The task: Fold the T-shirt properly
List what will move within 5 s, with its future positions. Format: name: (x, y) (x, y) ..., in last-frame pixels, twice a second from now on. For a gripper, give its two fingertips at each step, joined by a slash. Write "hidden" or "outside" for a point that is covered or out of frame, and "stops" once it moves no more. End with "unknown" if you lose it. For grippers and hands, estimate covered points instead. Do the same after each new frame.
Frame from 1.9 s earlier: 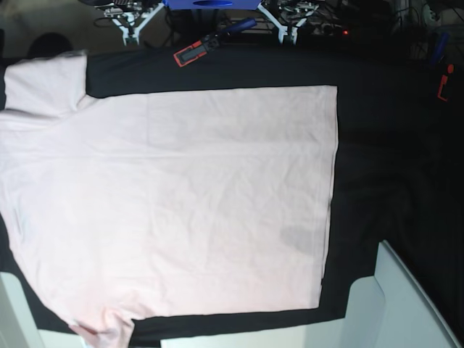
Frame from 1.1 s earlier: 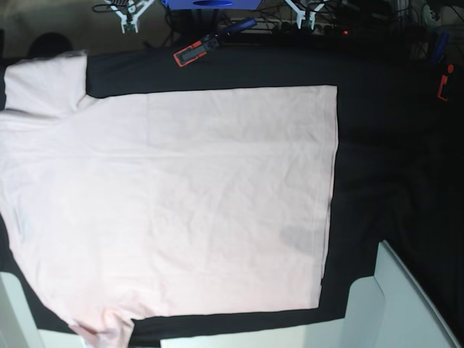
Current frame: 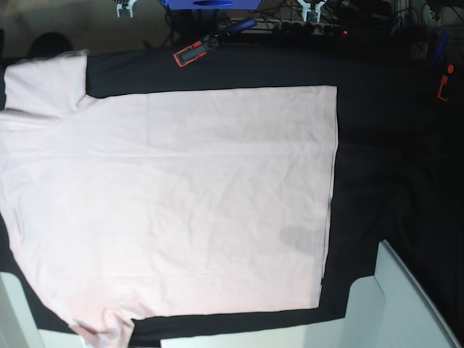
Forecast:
robot's left gripper: outside outside (341, 19)/(341, 19) (387, 74)/(387, 74) (385, 91)/(385, 91) (385, 95)/(384, 95) (384, 94)/(384, 94) (384, 93)/(384, 93) (383, 93)/(383, 93) (383, 93)/(381, 93) (371, 83)/(351, 85)
robot's right gripper: outside outside outside (19, 72)/(19, 71) (7, 99)/outside (22, 73)/(2, 61) (10, 87)/outside (14, 92)/outside (25, 94)/(9, 83) (31, 92)/(24, 88) (32, 86)/(31, 86)

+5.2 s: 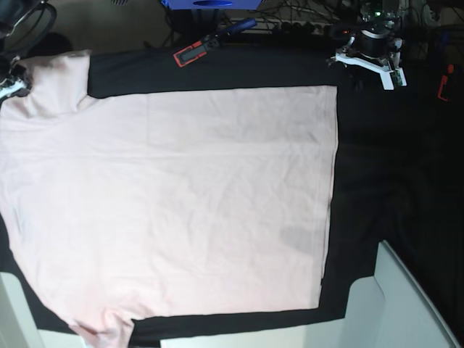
pale pink T-shirt: (161, 197) (161, 197) (161, 197) (160, 197) (160, 196) (160, 192) (161, 184) (161, 178) (159, 183) (158, 185) (158, 195)
robot's left gripper: (369, 79)/(352, 84) (353, 84)/(335, 87) (341, 93)/(324, 96) (328, 99)/(310, 101) (314, 94)/(313, 94) (327, 91)/(325, 91) (337, 85)/(335, 85) (340, 83)/(338, 83) (341, 97)/(340, 97) (342, 104)/(341, 105) (352, 121)/(351, 121)
robot's right gripper: (32, 86)/(31, 86) (32, 86)/(31, 86) (32, 86)/(31, 86) (32, 86)/(31, 86) (32, 86)/(31, 86) (31, 86)/(30, 85) (15, 66)/(14, 66) (5, 66)/(4, 66) outside (1, 102)/(0, 101) (5, 114)/(4, 114)

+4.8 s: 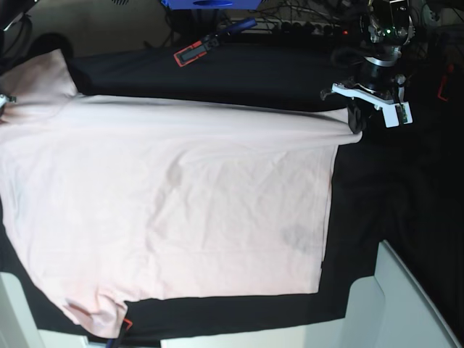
pale pink T-shirt: (157, 194) (159, 197) (160, 201) (161, 206) (159, 210) (157, 215) stops
robot's left gripper: (354, 124)/(353, 124) (345, 118)/(344, 118) (337, 118)/(336, 119) (330, 128)/(329, 128) (333, 152)/(332, 152) (337, 166)/(336, 166) (332, 176)/(331, 177) (357, 202)/(335, 212) (360, 145)/(360, 145) (385, 101)/(385, 101) (381, 98)/(381, 98)
robot's right gripper: (0, 109)/outside outside outside outside outside (10, 172)/(9, 172) (22, 181)/(21, 181) (23, 201)/(3, 197) (29, 122)/(9, 115) (50, 124)/(32, 115) (49, 120)/(44, 117)

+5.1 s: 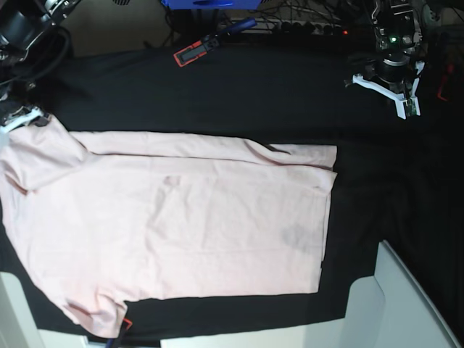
robot's right gripper: (50, 118)/(47, 116) (57, 128)/(56, 128) (65, 181)/(64, 181) (70, 201)/(69, 201) (90, 219)/(89, 219) (91, 232)/(74, 238) (69, 200)/(53, 197) (85, 184)/(69, 181) (81, 185)/(80, 185) (52, 211)/(51, 210) (61, 234)/(60, 234)

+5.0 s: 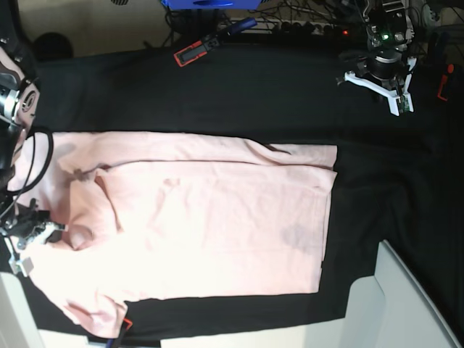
robot's left gripper: (373, 95)/(373, 95) (373, 95)/(373, 95) (378, 126)/(377, 126) (358, 149)/(344, 159) (336, 161)/(324, 172) (327, 167)/(315, 178) (320, 175)/(313, 182) (307, 180)/(303, 185) (298, 196)/(293, 201) (291, 213)/(286, 218) (314, 230)/(310, 235)
robot's right gripper: (60, 234)/(59, 234) (63, 254)/(43, 249) (69, 185)/(51, 182) (75, 159)/(55, 158) (76, 157)/(56, 157) (77, 157)/(57, 157) (77, 157)/(57, 157) (77, 157)/(57, 157) (77, 157)/(58, 157) (80, 156)/(61, 157) (87, 155)/(68, 157)

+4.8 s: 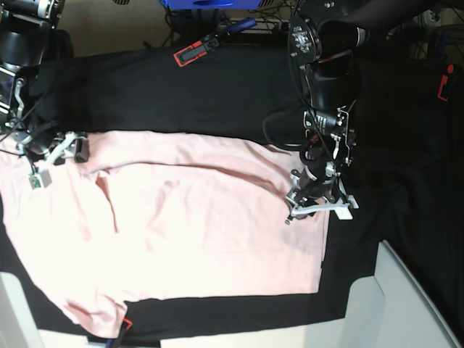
robot's left gripper: (296, 210)/(292, 216) (343, 175)/(338, 179) (353, 117)/(347, 120) (352, 111)/(345, 114) (351, 113)/(343, 117) (347, 122)/(322, 135) (350, 152)/(324, 166) (333, 151)/(309, 166) (336, 141)/(313, 155) (329, 154)/(307, 169) (313, 159)/(307, 164)
robot's right gripper: (88, 155)/(68, 156) (66, 160)/(47, 158) (25, 144)/(8, 125) (11, 150)/(2, 128) (13, 149)/(11, 140) (14, 144)/(13, 143) (21, 145)/(21, 145) (21, 144)/(21, 143) stops

